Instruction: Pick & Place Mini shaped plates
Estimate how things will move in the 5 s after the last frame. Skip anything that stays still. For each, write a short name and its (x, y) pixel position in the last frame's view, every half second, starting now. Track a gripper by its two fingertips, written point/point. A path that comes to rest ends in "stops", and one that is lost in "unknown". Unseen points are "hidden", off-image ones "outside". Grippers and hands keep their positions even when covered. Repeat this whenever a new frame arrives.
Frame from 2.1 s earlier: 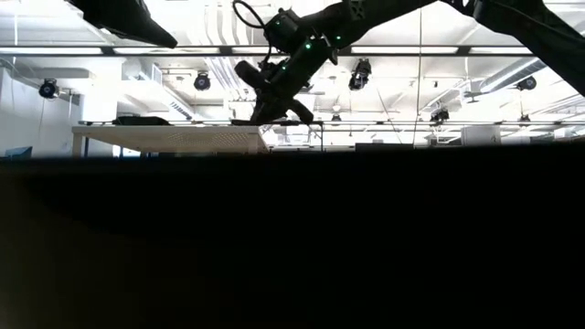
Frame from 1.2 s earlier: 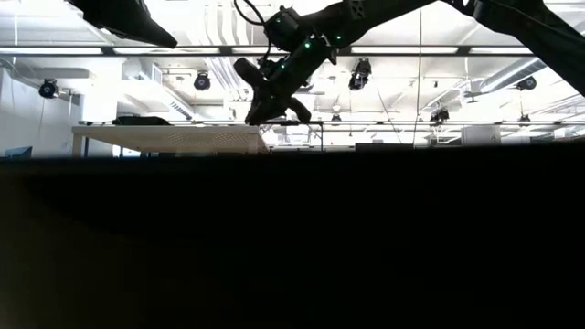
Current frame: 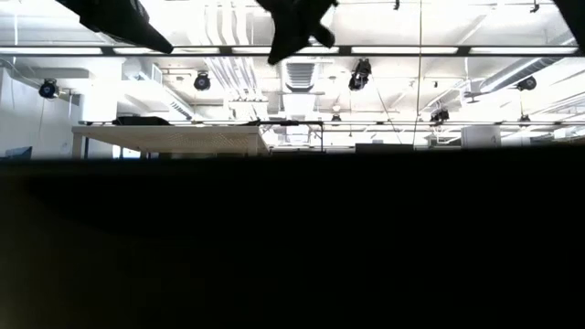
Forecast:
robot's left gripper: (169, 48)/(169, 48) (142, 44)/(142, 44) (45, 24)/(45, 24) outside outside outside outside outside outside outside outside
robot's right gripper: (272, 60)/(272, 60) (285, 21)/(285, 21) outside outside outside outside outside stops

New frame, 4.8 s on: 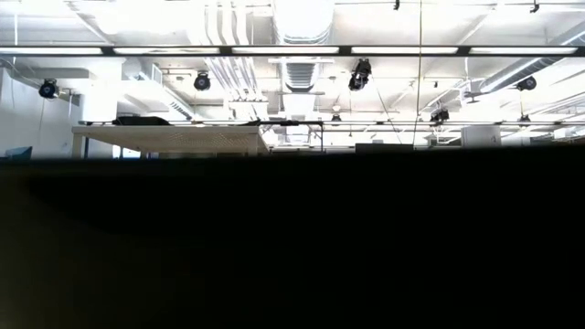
small shallow black dish: hidden hidden hidden hidden hidden (196, 73) (199, 88) (202, 104) (205, 117) hidden hidden
robot's left gripper: outside outside outside outside (182, 32)/(182, 32) (186, 72)/(186, 72) (196, 100)/(196, 100) (194, 108)/(194, 108) (194, 108)/(194, 108) (193, 109)/(195, 108) (193, 100)/(198, 100)

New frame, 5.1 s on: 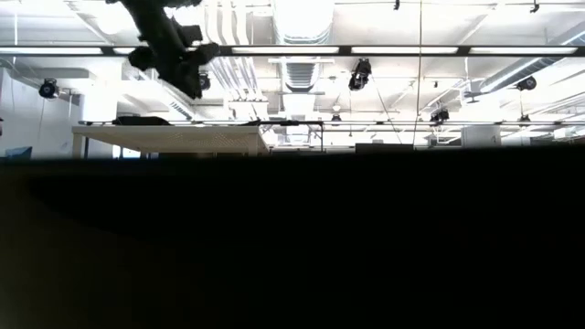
robot's left gripper: (194, 95)/(199, 95) (186, 44)/(186, 44) outside (159, 13)/(159, 13) (146, 24)/(146, 24) (130, 36)/(130, 36) outside (288, 62)/(268, 50) (296, 170)/(272, 168) (294, 191)/(271, 189) (289, 210)/(266, 210)
robot's right gripper: outside outside outside (361, 36)/(361, 36) (358, 20)/(358, 20) outside outside outside outside stops

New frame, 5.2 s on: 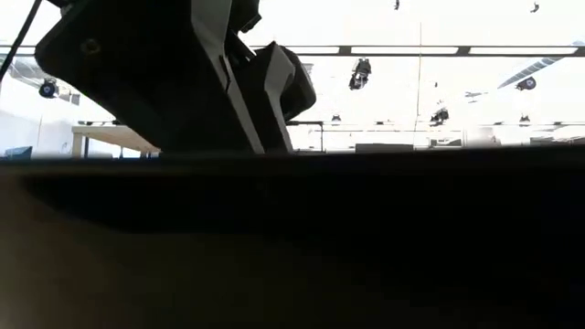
black rectangular dish: (297, 251) (279, 228) (255, 93) (230, 43) (204, 49) (179, 56) (153, 72) (154, 92) (155, 101) (155, 107) (154, 121)
robot's left gripper: (289, 214)/(264, 214) (263, 265)/(254, 267) (250, 129)/(250, 129) (229, 28)/(229, 28) (202, 29)/(202, 29) (162, 52)/(162, 52) (132, 66)/(132, 66) (132, 87)/(132, 87) (136, 96)/(136, 96) stops

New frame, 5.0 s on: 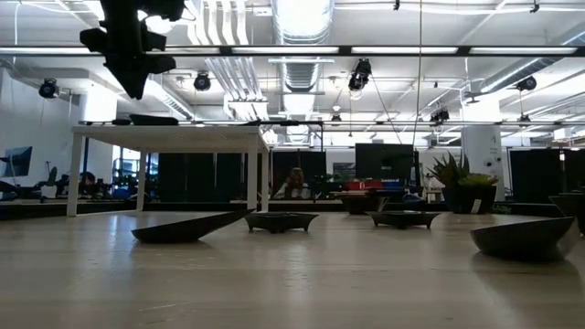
robot's left gripper: (133, 94)/(138, 96) (151, 87)/(154, 88) (147, 107)/(149, 108) (140, 106)/(143, 109) (148, 91)/(151, 92) (165, 51)/(166, 50) outside outside outside outside outside
robot's right gripper: outside outside outside outside outside outside (415, 60)/(415, 60) (503, 126)/(503, 126) outside outside outside

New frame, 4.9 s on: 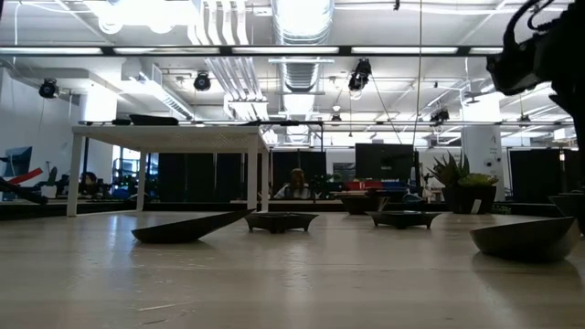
black hexagonal bowl: (580, 215) (580, 215) (582, 213) (565, 194) (509, 152) (427, 107) (385, 79) (369, 61) (356, 48) stops
robot's right gripper: outside outside (582, 221)/(583, 220) (553, 192)/(553, 192) (472, 132)/(472, 132) (377, 76)/(377, 76) (369, 71)/(369, 71) (365, 44)/(365, 44) (359, 30)/(359, 30) (361, 23)/(360, 23) (360, 22)/(360, 22)

